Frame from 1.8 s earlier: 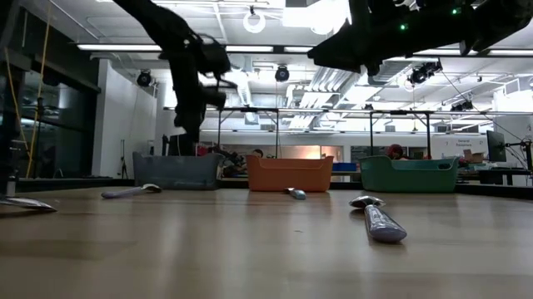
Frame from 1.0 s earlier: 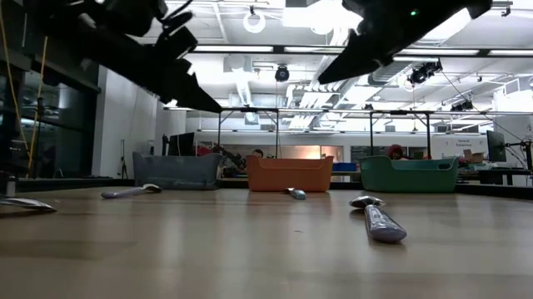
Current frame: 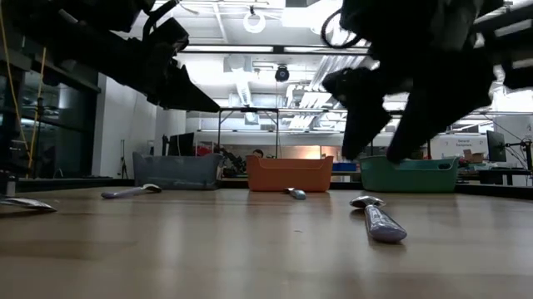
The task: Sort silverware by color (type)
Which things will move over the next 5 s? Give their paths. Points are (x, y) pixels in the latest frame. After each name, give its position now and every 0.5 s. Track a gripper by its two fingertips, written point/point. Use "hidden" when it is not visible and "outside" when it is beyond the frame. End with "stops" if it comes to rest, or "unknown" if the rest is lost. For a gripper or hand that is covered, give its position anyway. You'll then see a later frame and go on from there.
purple-handled spoon: (379, 220) (375, 218) (350, 208) (306, 147) (286, 149) hidden hidden hidden hidden hidden hidden
robot's right gripper: (390, 158)/(351, 157) (391, 218)/(360, 212) (372, 210)/(370, 210) (315, 150)/(315, 150) (288, 146)/(288, 146) (293, 178)/(294, 178) (293, 164)/(295, 162) (286, 141)/(286, 141) (298, 141)/(298, 141) (296, 155)/(303, 158) (293, 198)/(304, 200)

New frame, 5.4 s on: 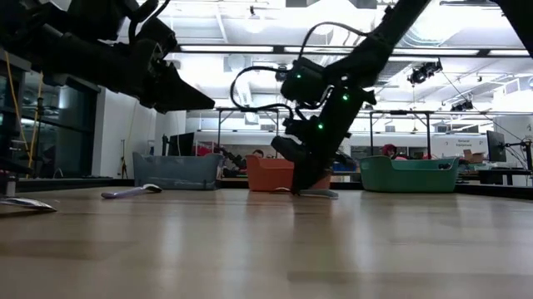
blue-handled spoon: (308, 193) (305, 163) (401, 123) (410, 148) (416, 169) hidden hidden hidden hidden hidden hidden
robot's left gripper: (213, 105)/(213, 105) (212, 109)/(212, 108) (211, 111)/(211, 111) (211, 111)/(211, 111) (211, 111)/(211, 111) (211, 112)/(211, 112) (210, 112)/(210, 112) (188, 134)/(188, 134) (84, 104)/(83, 101) outside outside
robot's right gripper: (296, 196)/(297, 196) (297, 163)/(297, 163) (390, 126)/(390, 126) (399, 157)/(399, 157) (400, 178)/(400, 177) (394, 151)/(395, 148) (345, 107)/(345, 107) (348, 100)/(348, 100) (355, 93)/(355, 93) (361, 94)/(361, 94) (362, 94)/(362, 94)

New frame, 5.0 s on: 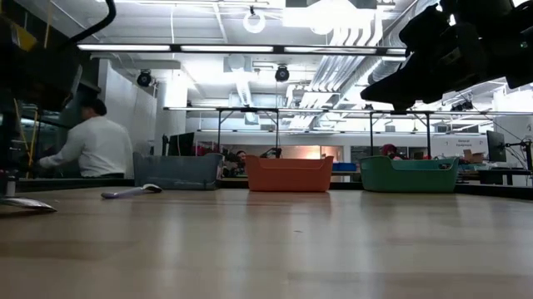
gray-handled utensil: (22, 203) (32, 201) (46, 194) (89, 135) (160, 121) (162, 145) hidden hidden hidden hidden hidden
robot's left gripper: outside outside (18, 200)/(17, 200) (127, 131)/(127, 131) (187, 115)/(187, 115) (195, 144)/(195, 144) (191, 166)/(191, 166) (187, 153)/(188, 154) (201, 130)/(201, 130) (170, 146)/(171, 146) (130, 171)/(139, 171)
robot's right gripper: (362, 94)/(362, 94) (363, 97)/(363, 97) (363, 97)/(363, 97) (363, 97)/(363, 97) (364, 99)/(364, 99) (364, 101)/(364, 101) (364, 101)/(364, 101) (364, 101)/(364, 101) (363, 109)/(363, 109) stops

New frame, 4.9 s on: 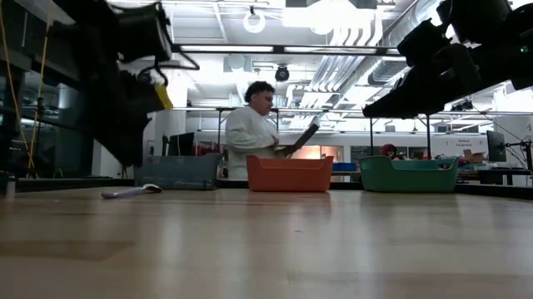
purple-handled spoon: (132, 192) (132, 192) (131, 192) (130, 192) (132, 187) (142, 174) (179, 139) (208, 114) (244, 115) (279, 137) (283, 155)
robot's left gripper: (130, 165)/(138, 165) (137, 181)/(146, 181) (140, 184)/(147, 184) (136, 189)/(144, 189) (144, 192)/(147, 193) (168, 169)/(168, 169) (203, 131)/(203, 131) (220, 104)/(220, 104) (256, 102)/(256, 102) (289, 134)/(289, 134) (285, 153)/(285, 153)
robot's right gripper: (364, 113)/(364, 113) (364, 113)/(364, 113) (364, 113)/(364, 113) (364, 113)/(364, 113) (365, 113)/(365, 113) (365, 114)/(365, 114) (360, 105)/(360, 105) (347, 96)/(347, 96) (346, 102)/(346, 102) stops

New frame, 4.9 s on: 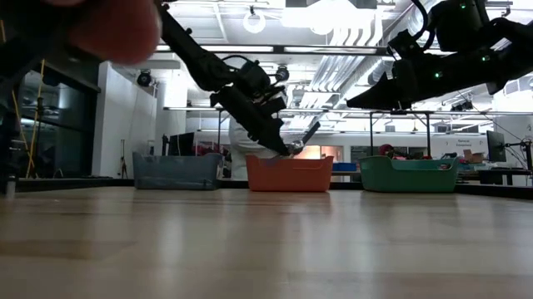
blue-handled utensil: hidden hidden hidden hidden hidden hidden hidden hidden (523, 208) (497, 194) (465, 145)
robot's left gripper: (286, 153)/(286, 153) (284, 152)/(285, 152) (283, 121)/(283, 121) (255, 112)/(255, 112) (248, 102)/(248, 102) (245, 99)/(245, 99) (235, 112)/(235, 112) (235, 112)/(235, 112) (233, 110)/(233, 110) (222, 94)/(222, 94) (218, 92)/(218, 92)
robot's right gripper: (347, 104)/(347, 104) (347, 104)/(347, 104) (347, 107)/(347, 107) (355, 127)/(355, 127) (383, 151)/(383, 151) (462, 151)/(463, 156) outside outside outside (511, 211)/(512, 211) (470, 168)/(470, 168)

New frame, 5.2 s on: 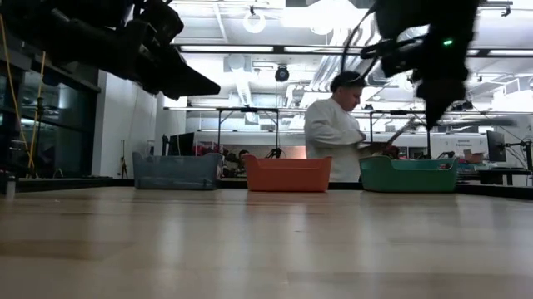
blue-handled utensil: (452, 125) (406, 140) (415, 159) (416, 164) hidden hidden hidden hidden hidden hidden hidden
robot's left gripper: (218, 90)/(218, 90) (219, 88)/(219, 88) (219, 88)/(219, 88) (219, 88)/(219, 88) (219, 88)/(219, 88) (218, 86)/(218, 86) (206, 56)/(206, 56) (188, 49)/(188, 49) (162, 53)/(162, 53) (148, 56)/(148, 56) (143, 48)/(143, 48)
robot's right gripper: (433, 131)/(433, 131) (396, 139)/(396, 139) (398, 159)/(398, 159) (398, 169)/(398, 169) (396, 177)/(396, 177) (394, 175)/(394, 173) (388, 162)/(388, 161) (348, 117)/(348, 117) (301, 95)/(301, 95) (290, 91)/(290, 91) (329, 102)/(329, 102)

